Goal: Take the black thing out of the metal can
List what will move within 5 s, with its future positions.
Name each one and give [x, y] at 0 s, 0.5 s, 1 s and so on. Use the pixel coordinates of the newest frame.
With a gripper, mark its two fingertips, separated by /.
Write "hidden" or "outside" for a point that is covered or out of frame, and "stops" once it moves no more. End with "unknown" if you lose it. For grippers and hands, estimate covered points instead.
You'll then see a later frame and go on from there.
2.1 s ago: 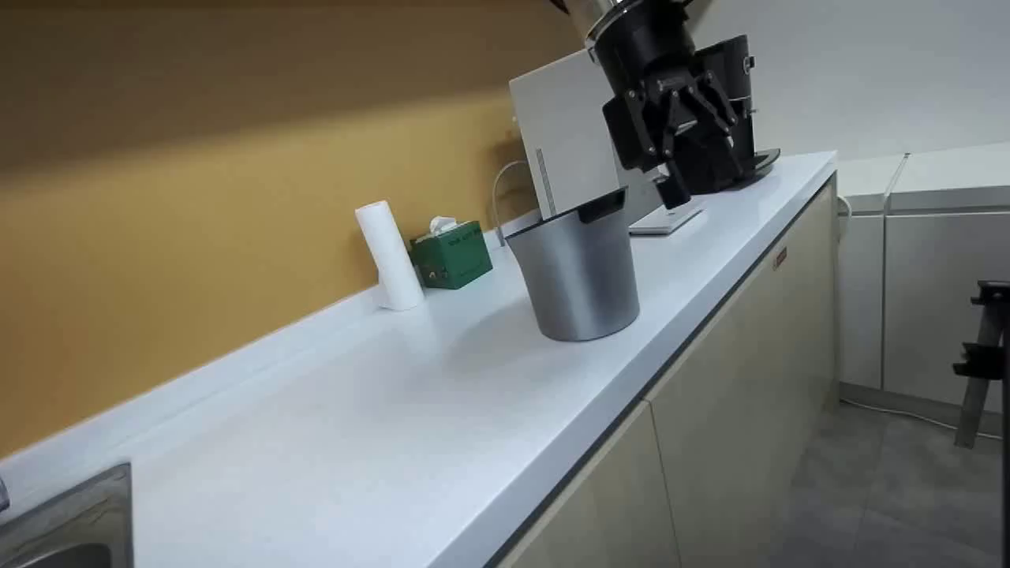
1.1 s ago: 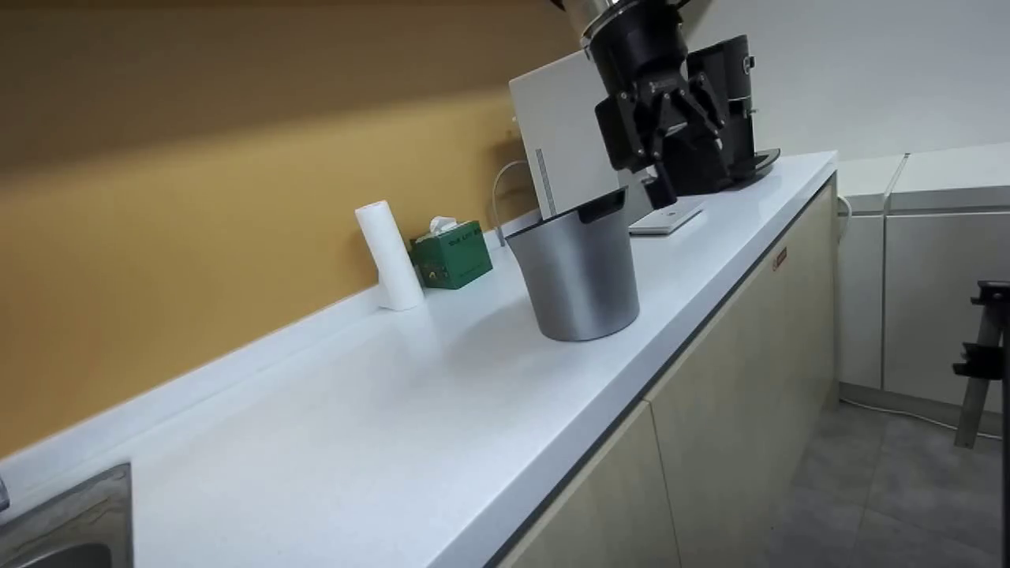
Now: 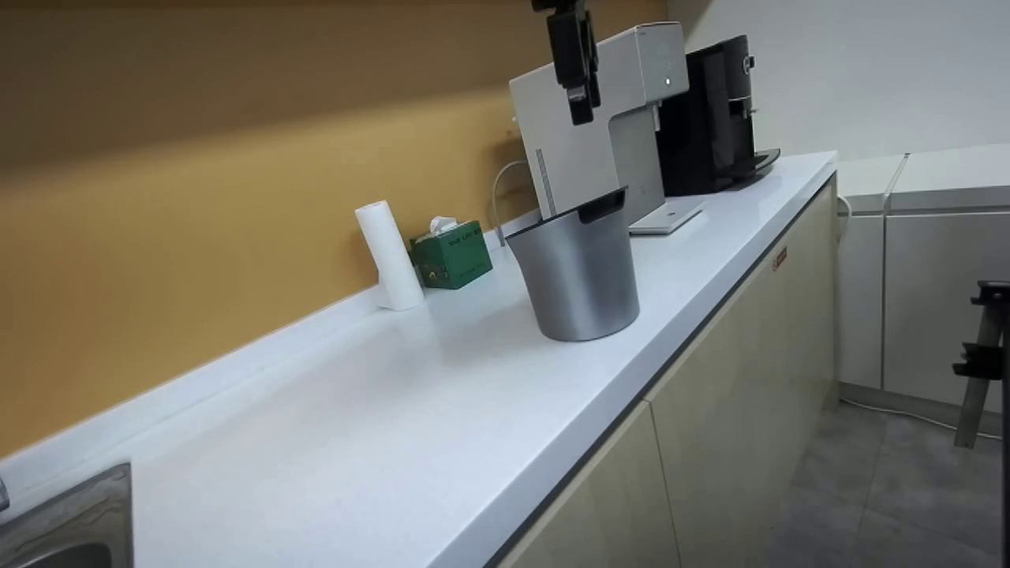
black two-finger gripper: [584, 123]/[595, 106] [603, 129]/[587, 127] [615, 136]/[577, 147] [607, 154]/[561, 167] [597, 183]/[546, 193] [603, 195]/[550, 207] [601, 203]/[548, 216] [595, 210]/[544, 222] [589, 217]/[540, 228] stops

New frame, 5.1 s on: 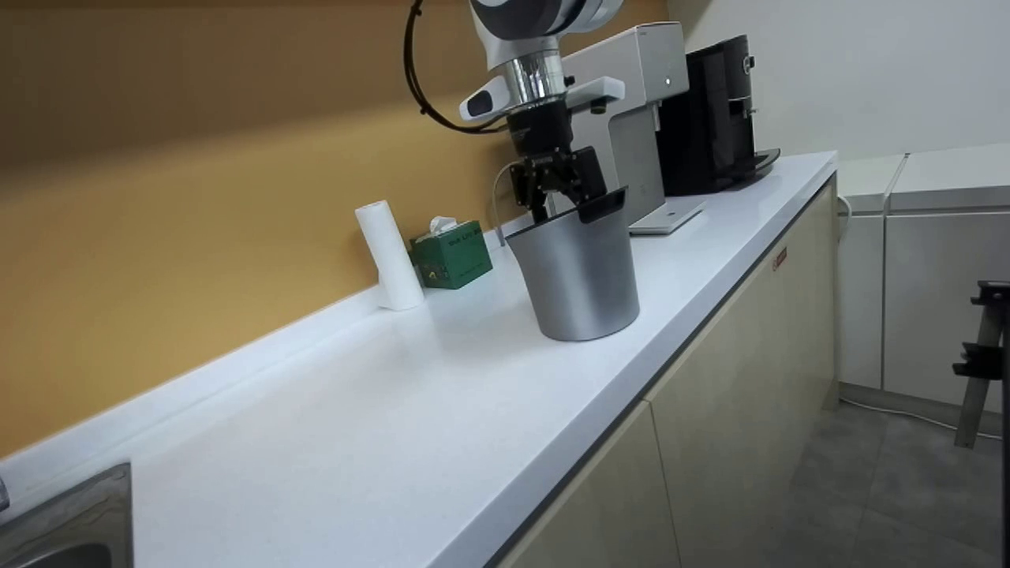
black plastic inner bucket: [576, 263] [576, 263] [578, 260] [579, 256] [585, 213] [560, 182] [531, 154] [504, 139] [482, 180] [475, 224] [483, 271]
black two-finger gripper: [592, 219]/[544, 229] [577, 223]/[550, 229] [565, 226]/[557, 229] [563, 220]/[556, 223] [558, 172]/[550, 176] [532, 137]/[524, 141] [503, 105]/[495, 108] [475, 88]/[467, 91] [450, 130]/[442, 133] [444, 174]/[436, 178] [453, 227]/[445, 230]

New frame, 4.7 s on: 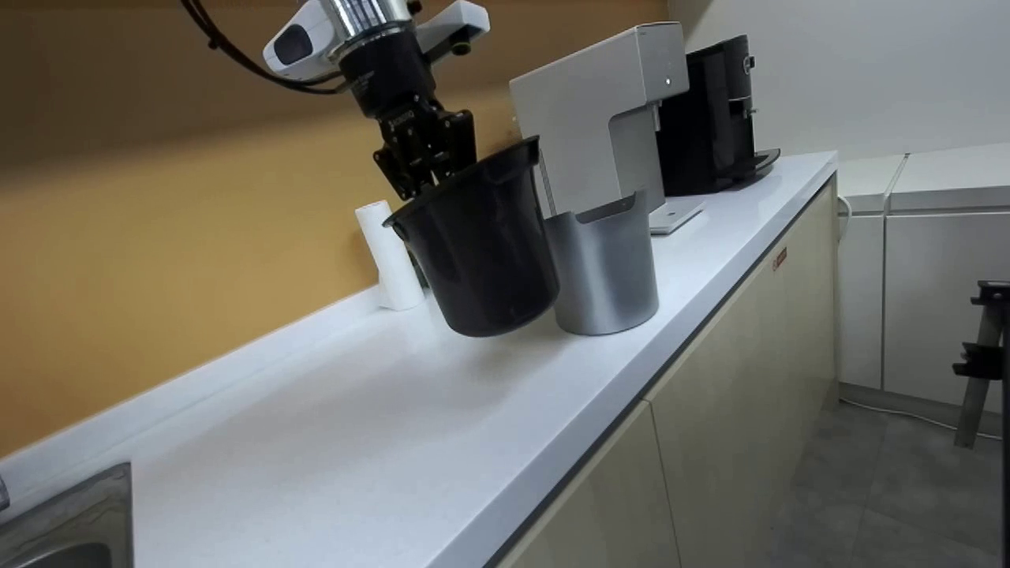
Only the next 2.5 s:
black plastic inner bucket: [477, 246] [487, 288] [492, 307] [498, 316] stops
black two-finger gripper: [447, 197]/[439, 200] [458, 246]/[450, 250] [466, 268]/[458, 271] [474, 275]/[462, 278] [484, 260]/[454, 264] [495, 246]/[447, 250]

